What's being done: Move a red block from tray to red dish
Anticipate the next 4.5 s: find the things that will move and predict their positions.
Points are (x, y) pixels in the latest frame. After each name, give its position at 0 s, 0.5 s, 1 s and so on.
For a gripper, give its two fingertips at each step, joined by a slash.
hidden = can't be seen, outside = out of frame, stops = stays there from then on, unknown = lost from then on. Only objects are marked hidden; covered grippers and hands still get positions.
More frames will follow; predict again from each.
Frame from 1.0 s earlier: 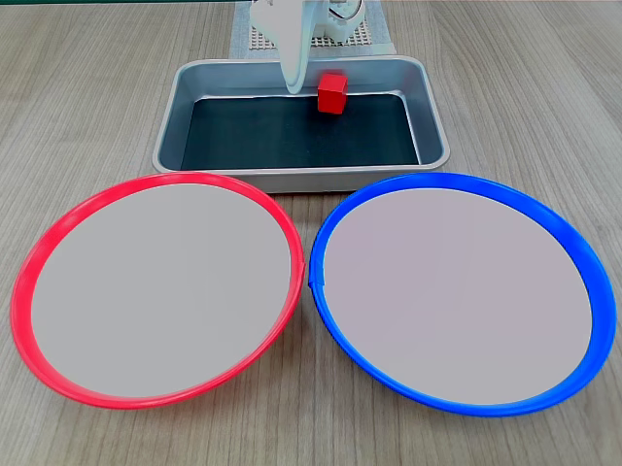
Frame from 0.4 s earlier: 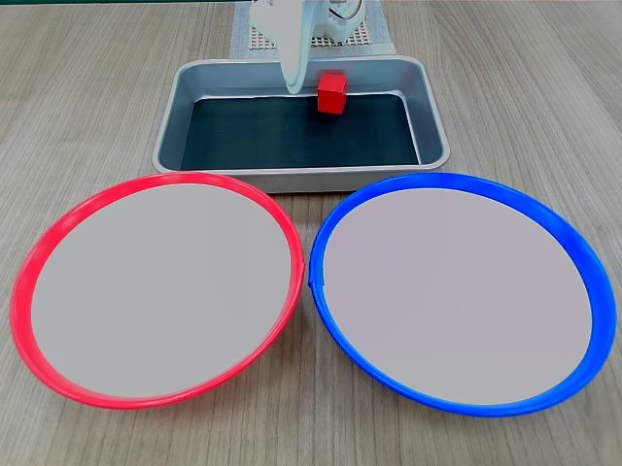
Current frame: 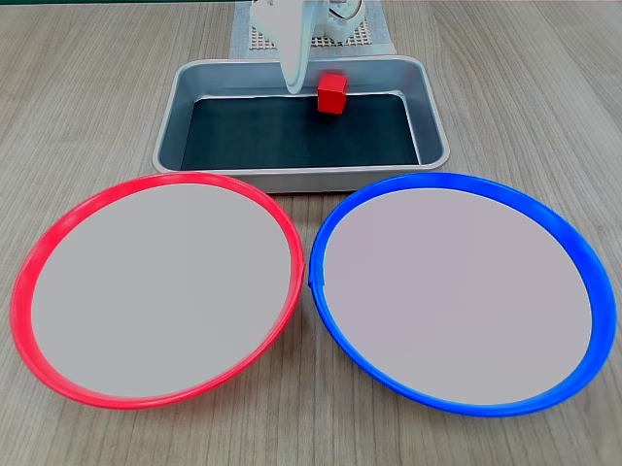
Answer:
red block: (332, 93) (332, 93) (332, 93) (318, 95) (296, 85) (204, 238) (194, 299) (196, 305) stops
white robot gripper: (295, 91)/(293, 90) (294, 75)/(294, 73) (308, 53)/(366, 57) (300, 82)/(341, 85) (279, 82)/(322, 87) (187, 218)/(220, 229) (157, 185)/(160, 186) (263, 84)/(260, 83) (296, 90)/(294, 90) (296, 91)/(294, 90)

